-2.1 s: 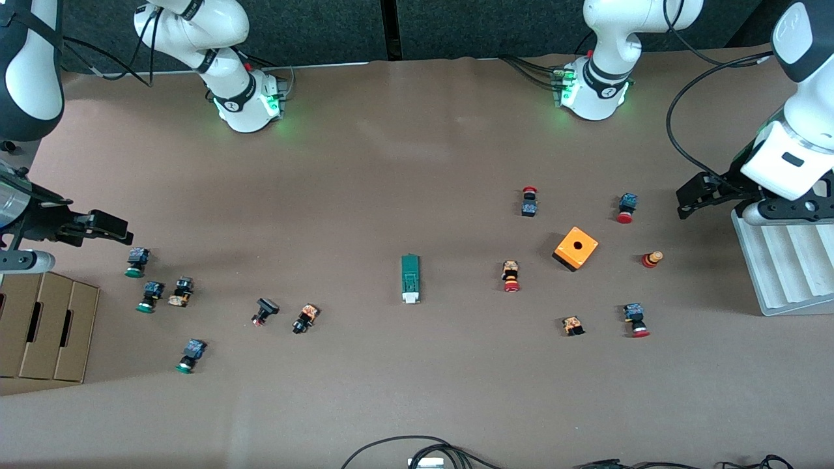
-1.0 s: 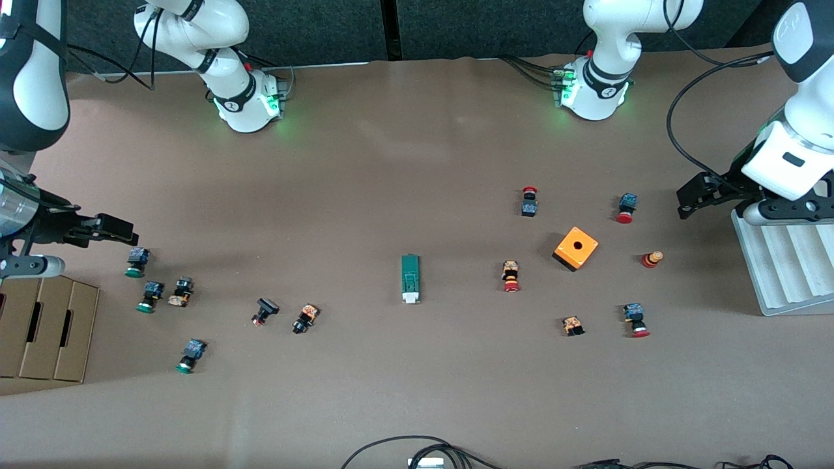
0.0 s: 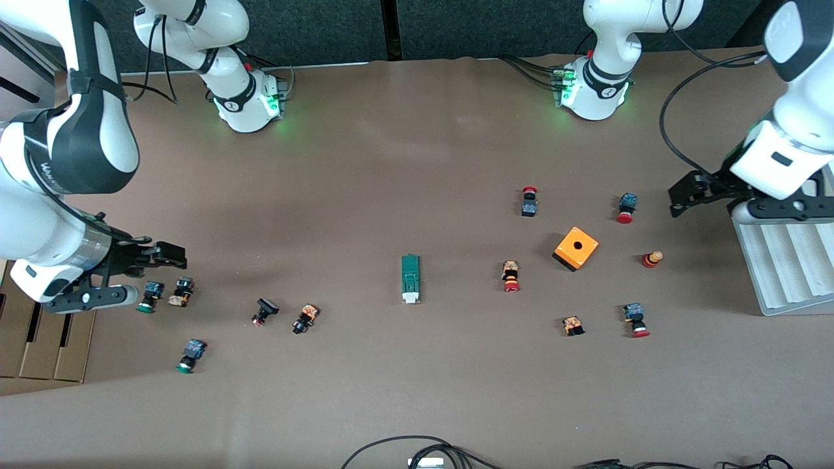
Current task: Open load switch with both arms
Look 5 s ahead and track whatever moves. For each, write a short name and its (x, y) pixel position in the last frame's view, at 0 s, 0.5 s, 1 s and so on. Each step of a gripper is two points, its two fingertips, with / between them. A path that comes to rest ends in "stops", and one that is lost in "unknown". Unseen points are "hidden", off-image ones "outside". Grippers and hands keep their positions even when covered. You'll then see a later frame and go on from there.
robot's left gripper: (676, 214)/(728, 212) (579, 217)/(627, 214) (483, 235)/(527, 227) (437, 242)/(475, 226) (411, 241)/(446, 228) (396, 249)/(430, 242) (395, 260)/(427, 259) (396, 270)/(425, 270) stops
robot's right gripper: (140, 271)/(183, 265) (150, 271)/(192, 264) (153, 272)/(195, 265) (157, 272)/(196, 265) (182, 269)/(189, 268) (183, 269)/(188, 268) (165, 271)/(199, 265) (161, 270)/(202, 262) (163, 269)/(203, 261) (197, 278)/(237, 266) (253, 306)/(291, 289)

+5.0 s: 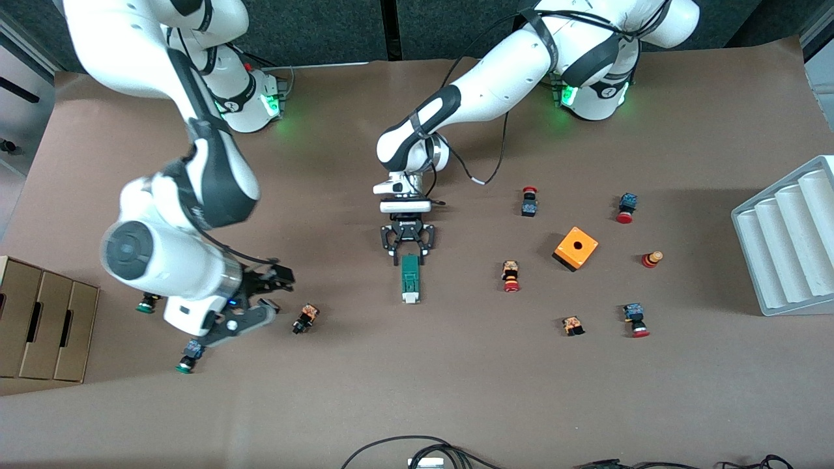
robot's right gripper: (252, 305)/(290, 288) (305, 329)/(335, 301) (361, 319)/(378, 297) (377, 318)/(391, 295) (390, 311)/(401, 290) (390, 316)/(400, 295) (403, 313)/(411, 293) (405, 312)/(413, 292) stops

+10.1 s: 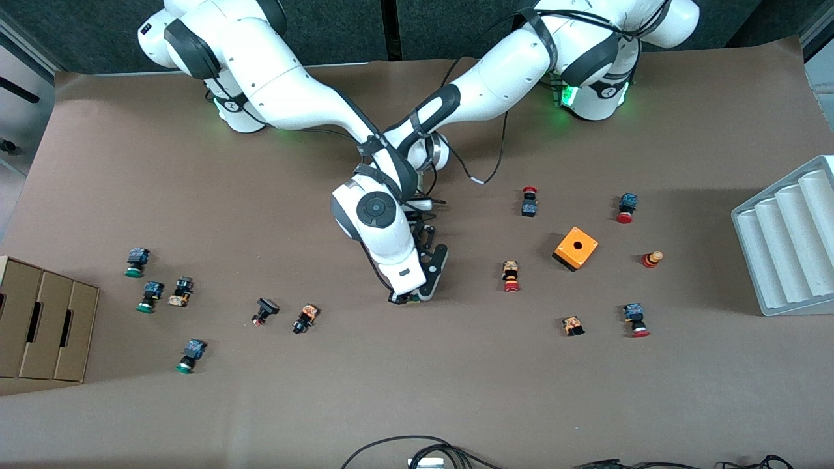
robot's right gripper: (409, 297)/(414, 286) (412, 291)/(417, 281) (416, 287)/(421, 277) (415, 287)/(419, 276) (412, 284)/(416, 273) (411, 282)/(415, 271) (410, 281)/(414, 270) (408, 278)/(413, 268) (408, 275)/(413, 265) stops

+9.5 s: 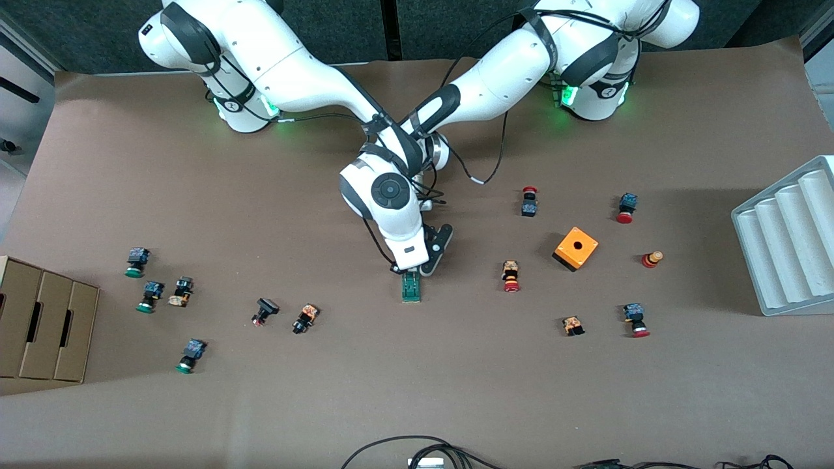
robot's left gripper: (402, 269)/(418, 268) (402, 269)/(418, 268) (401, 269)/(419, 268) (392, 266)/(425, 265) (393, 265)/(426, 263) (389, 257)/(423, 252) (394, 244)/(427, 243) (415, 239)/(447, 248) (457, 232)/(496, 246) (550, 223)/(600, 236) (648, 237)/(702, 240)
robot's right gripper: (409, 266)/(415, 256) (410, 268)/(417, 256) (399, 269)/(418, 238) (374, 265)/(402, 233) (324, 270)/(360, 241) (257, 282)/(295, 260) (170, 291)/(212, 276) (86, 290)/(130, 280) (73, 286)/(118, 278) (67, 277)/(111, 275) (75, 265)/(122, 267)

